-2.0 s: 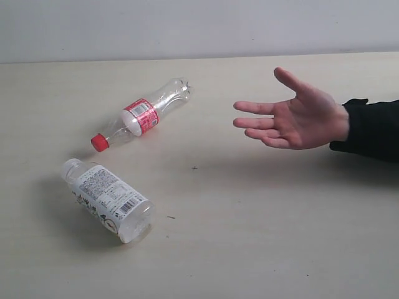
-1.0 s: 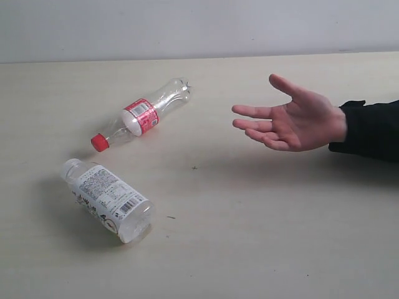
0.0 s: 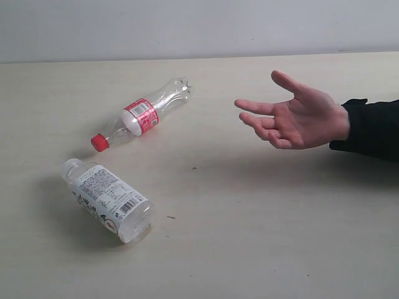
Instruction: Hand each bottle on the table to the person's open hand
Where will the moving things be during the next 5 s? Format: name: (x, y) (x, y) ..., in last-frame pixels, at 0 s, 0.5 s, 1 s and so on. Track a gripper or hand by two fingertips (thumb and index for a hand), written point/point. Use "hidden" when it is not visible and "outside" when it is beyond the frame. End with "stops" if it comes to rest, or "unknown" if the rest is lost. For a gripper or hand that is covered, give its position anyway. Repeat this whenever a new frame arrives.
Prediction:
clear bottle with white label: (108, 201) (108, 201) (108, 201) (108, 200) (108, 200) (109, 198) (109, 196) (109, 196) (109, 198) (109, 199) (109, 192)
person's hand: (274, 74)/(236, 103) (274, 74)/(236, 102) (274, 74)/(237, 102) (274, 74)/(237, 100) (274, 74)/(237, 99) (274, 74)/(237, 100) (273, 75)/(236, 101) (273, 77)/(236, 103) (272, 79)/(236, 105) stops
robot's left gripper: outside outside (111, 167)/(97, 187) (113, 160)/(85, 195) (119, 156)/(90, 191) (123, 165)/(94, 199) (127, 165)/(102, 210) (134, 176)/(112, 220) (139, 189)/(120, 232) (137, 194)/(122, 230) (130, 183)/(129, 220)

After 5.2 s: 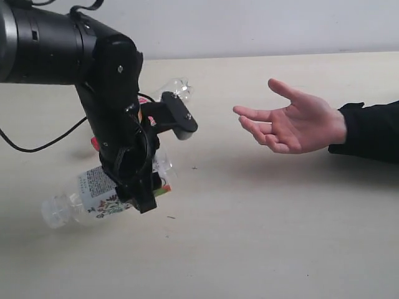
clear bottle with white label: (110, 189) (148, 187) (231, 162) (291, 129) (322, 117) (320, 111) (317, 107) (312, 115) (307, 122) (303, 128) (305, 128)
person's hand: (271, 82)/(234, 109) (270, 84)/(235, 113) (270, 85)/(236, 116) (271, 89)/(236, 118) (273, 93)/(238, 122) (276, 98)/(241, 128) (279, 103)/(243, 132) (282, 102)/(244, 131) (285, 102)/(245, 130) (288, 102)/(247, 128) (291, 102)/(251, 125)
robot's left gripper: (136, 173)/(146, 208) (159, 185)/(194, 207) (236, 145)/(283, 137) (284, 128)/(333, 112) (322, 106)/(373, 94) (315, 74)/(369, 70) (304, 100)/(353, 83) (291, 129)/(335, 115) (293, 126)/(337, 112) (293, 122)/(337, 110) (289, 122)/(342, 109)

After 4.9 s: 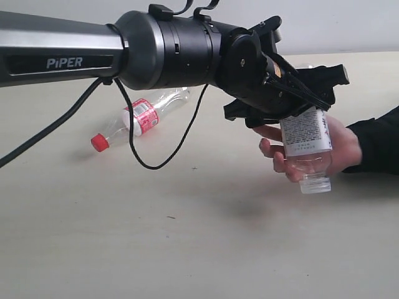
clear bottle with white label: (305, 128) (305, 129) (303, 128) (382, 59) hidden hidden hidden hidden hidden hidden hidden
person's hand: (291, 102)/(251, 125) (292, 102)/(250, 126) (293, 105)/(249, 129) (342, 27)/(378, 39) outside outside outside outside outside outside outside
robot's left gripper: (289, 122)/(342, 109) (289, 122)/(342, 109) (275, 85)/(328, 67) (157, 57)/(157, 57) (89, 183)/(90, 183) (85, 199)/(87, 201) (83, 193)/(95, 202) (89, 197)/(90, 197) (84, 190)/(97, 201) (93, 196)/(94, 197) (101, 206)/(101, 207)

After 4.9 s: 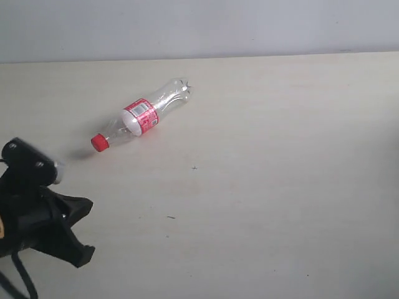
person's hand: outside outside (304, 31)/(278, 54) (287, 59)/(253, 83) (274, 81)/(234, 104) (279, 74)/(241, 97) (281, 71)/(244, 92) (280, 71)/(244, 90) (279, 71)/(244, 88) stops
robot's left gripper: (98, 210)/(98, 211) (109, 199)/(109, 199) (109, 198)/(109, 198) (109, 198)/(109, 198) (118, 160)/(118, 160) (112, 21)/(112, 21) (21, 35)/(21, 35) (109, 80)/(109, 80) (150, 75)/(153, 77) (145, 75)/(170, 94) (142, 92)/(167, 113)

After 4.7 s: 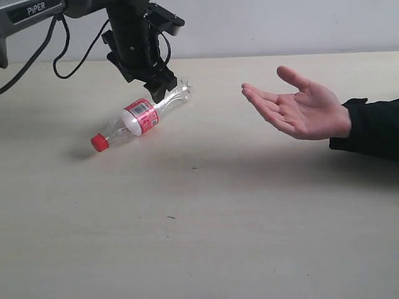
clear bottle with red cap and label: (143, 115) (145, 115) (146, 116) (147, 116) (196, 92) (244, 67) (295, 89) (323, 100) (329, 97) (304, 107) (298, 104)
person's hand: (280, 69)/(243, 85) (280, 69)/(242, 87) (279, 69)/(241, 88) (279, 69)/(240, 90) (279, 70)/(240, 89) (279, 71)/(240, 89) (279, 71)/(241, 89) (282, 72)/(244, 89) (287, 73)/(247, 87) (298, 79)/(252, 93) (302, 81)/(251, 95)
robot's left gripper: (140, 78)/(165, 99) (143, 97)/(166, 118) (143, 105)/(166, 127) (146, 112)/(163, 128) (188, 60)/(220, 66) (236, 74)/(276, 78) (284, 100)/(335, 103) (312, 120)/(363, 118) (321, 106)/(367, 98) (298, 115)/(338, 108) (293, 111)/(330, 101)

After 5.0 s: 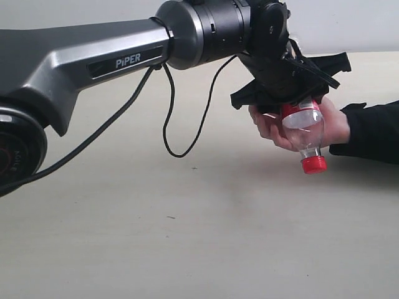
clear bottle with red cap and label: (298, 104) (298, 104) (298, 104) (297, 105) (298, 104) (299, 104) (321, 75) (343, 47) hidden hidden hidden
person's hand: (302, 81)/(251, 95) (303, 81)/(251, 94) (303, 81)/(250, 92) (303, 81)/(250, 91) (303, 82)/(252, 89) (303, 83)/(257, 84) (326, 55)/(295, 52) (349, 26)/(333, 21) outside outside outside
robot's left gripper: (293, 111)/(330, 101) (293, 111)/(330, 101) (293, 111)/(331, 101) (286, 112)/(339, 99) (288, 106)/(342, 93) (287, 77)/(344, 63) (240, 48)/(242, 48) (218, 47)/(220, 47) (120, 92)/(122, 93) (84, 72)/(85, 73) outside

